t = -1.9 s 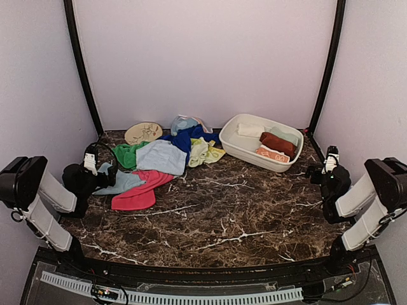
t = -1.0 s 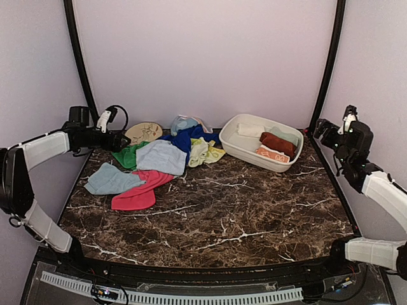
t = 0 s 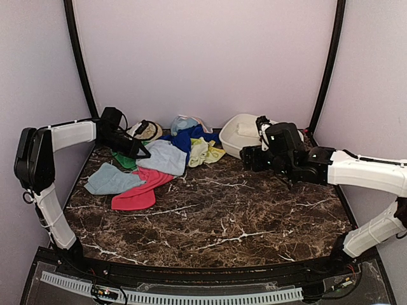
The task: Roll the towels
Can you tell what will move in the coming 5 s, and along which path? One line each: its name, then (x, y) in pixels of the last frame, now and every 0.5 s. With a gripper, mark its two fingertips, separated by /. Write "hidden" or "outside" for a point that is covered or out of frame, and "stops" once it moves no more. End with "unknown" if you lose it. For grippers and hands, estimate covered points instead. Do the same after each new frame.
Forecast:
large pale blue towel: (162, 158) (165, 129) (170, 107) (166, 142) (165, 157) (164, 162) (166, 161) (241, 147) (237, 168) (213, 207) (212, 210)
robot's left gripper: (150, 156)/(150, 156) (158, 93)/(158, 93) (151, 46)/(152, 46) (154, 52)/(154, 52) (150, 91)/(150, 91) (162, 92)/(162, 92) (163, 92)/(163, 92) (225, 80)/(225, 81) (170, 147)/(170, 148) (138, 166)/(145, 180) (177, 193)/(178, 212)
robot's right gripper: (240, 153)/(264, 149) (244, 149)/(268, 145) (244, 148)/(269, 144) (238, 150)/(262, 145) (217, 161)/(240, 156) (192, 141)/(206, 135) (197, 137)/(197, 137) (275, 80)/(275, 80) (201, 188)/(201, 188) (188, 190)/(203, 185) (240, 173)/(257, 170)

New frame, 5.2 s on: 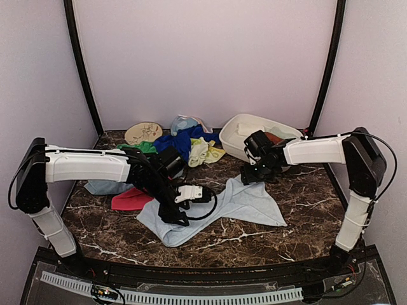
large pale blue towel: (212, 210) (215, 209) (219, 208) (219, 208) (219, 208) (219, 208) (219, 204) (221, 203) (223, 207) stops
robot's left gripper: (187, 208)/(187, 224) (171, 209)/(171, 210) (158, 194)/(160, 209) (194, 210)/(193, 221) (191, 212)/(192, 224) (190, 214)/(190, 215) (171, 171)/(172, 172) (142, 167)/(142, 168) (121, 201)/(124, 211) (161, 204)/(157, 221) (195, 193)/(192, 207)
robot's right gripper: (243, 180)/(259, 176) (248, 182)/(259, 180) (262, 182)/(263, 182) (265, 181)/(266, 181) (265, 180)/(266, 180) (266, 180)/(267, 180) (267, 180)/(268, 180) (269, 174)/(270, 174) (274, 172)/(275, 172) stops

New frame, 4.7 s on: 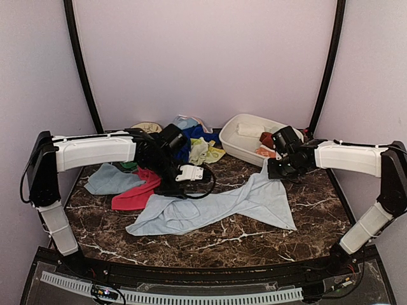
large pale blue towel: (223, 207) (223, 207) (223, 207) (219, 213) (215, 219) (212, 225) (208, 216) (204, 209) (205, 206) (205, 206) (204, 214)
robot's left gripper: (188, 184)/(185, 199) (190, 201)/(186, 212) (183, 202)/(183, 203) (132, 136)/(133, 137) (107, 152)/(107, 153) (139, 201)/(140, 201) (128, 181)/(129, 182) (126, 179)/(126, 180) (126, 176)/(127, 176) (129, 168)/(130, 168) (124, 185)/(125, 187)
robot's right gripper: (274, 172)/(274, 172) (273, 170)/(274, 170) (274, 171)/(275, 171) (286, 164)/(287, 164) (308, 147)/(309, 148) (290, 171)/(291, 171) (282, 170)/(283, 170) (281, 179)/(282, 179) (285, 171)/(286, 171) (287, 169)/(288, 169) (290, 186)/(290, 186)

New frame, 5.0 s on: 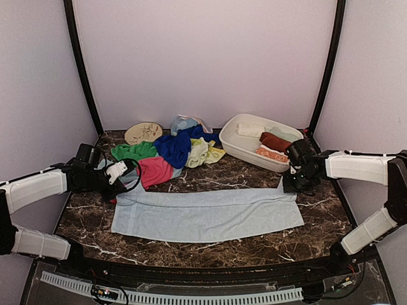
large pale blue towel: (204, 214) (204, 215) (204, 215) (204, 215) (204, 215) (203, 214) (196, 212) (193, 212) (193, 212) (193, 212) (196, 209)
robot's left gripper: (123, 186)/(125, 190) (131, 172)/(136, 182) (132, 179)/(137, 187) (135, 187)/(138, 191) (137, 187)/(138, 187) (135, 176)/(135, 176) (118, 162)/(119, 163) (111, 166)/(112, 166) stops
robot's right gripper: (289, 187)/(290, 187) (285, 190)/(286, 190) (287, 192)/(288, 192) (284, 180)/(294, 180) (282, 180)/(295, 180) (285, 180)/(287, 180) (279, 188)/(280, 188) (268, 180)/(282, 181) (272, 188)/(286, 188) (273, 195)/(282, 195) (280, 187)/(280, 187)

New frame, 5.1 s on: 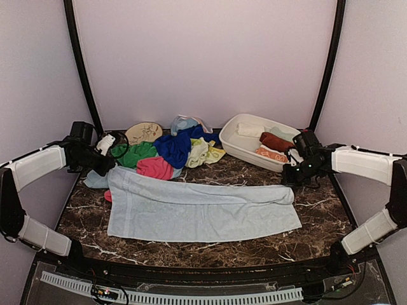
large pale blue towel: (197, 208) (201, 203) (201, 203) (203, 201) (206, 191) (208, 181) (206, 187) (205, 198) (206, 196) (205, 198) (201, 205)
robot's left gripper: (114, 165)/(114, 165) (114, 158)/(115, 158) (116, 155)/(116, 155) (118, 156)/(118, 156) (115, 148)/(116, 148) (96, 130)/(96, 131) (105, 149)/(106, 149) (120, 159)/(120, 159) (121, 154)/(121, 155) (120, 159)/(121, 159) (119, 163)/(119, 163)
robot's right gripper: (283, 182)/(283, 182) (287, 158)/(288, 158) (288, 158)/(289, 158) (289, 158)/(290, 158) (295, 145)/(296, 145) (315, 136)/(316, 137) (303, 151)/(304, 151) (294, 150)/(295, 150) (295, 149)/(296, 149) (294, 164)/(295, 164) (291, 169)/(292, 169)

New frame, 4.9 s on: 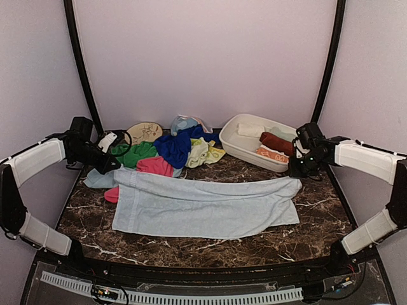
large pale blue towel: (201, 206) (203, 202) (204, 200) (204, 200) (203, 202) (202, 208) (203, 210) (207, 207) (206, 197) (206, 192) (206, 178)
pink towel: (144, 178) (144, 178) (144, 178) (144, 178) (144, 178) (144, 178) (144, 178) (143, 174) (139, 165) (135, 167) (135, 167)
small grey-blue towel: (108, 175) (108, 175) (108, 175) (108, 175) (108, 175) (108, 175) (108, 175) (106, 174) (104, 163) stops
robot's left gripper: (119, 165)/(119, 166) (121, 159)/(121, 159) (122, 157)/(122, 158) (121, 155)/(121, 155) (122, 161)/(122, 161) (121, 173)/(121, 173) (125, 189)/(126, 189) (137, 185)/(137, 185) (130, 169)/(130, 169) (115, 151)/(115, 151) (92, 131)/(92, 132)
robot's right gripper: (292, 172)/(293, 172) (290, 159)/(291, 159) (297, 157)/(298, 157) (294, 154)/(295, 154) (290, 159)/(291, 159) (294, 173)/(295, 173) (293, 177)/(293, 177) (289, 174)/(289, 174) (279, 169)/(280, 169) (293, 151)/(294, 151) (319, 127)/(320, 127)

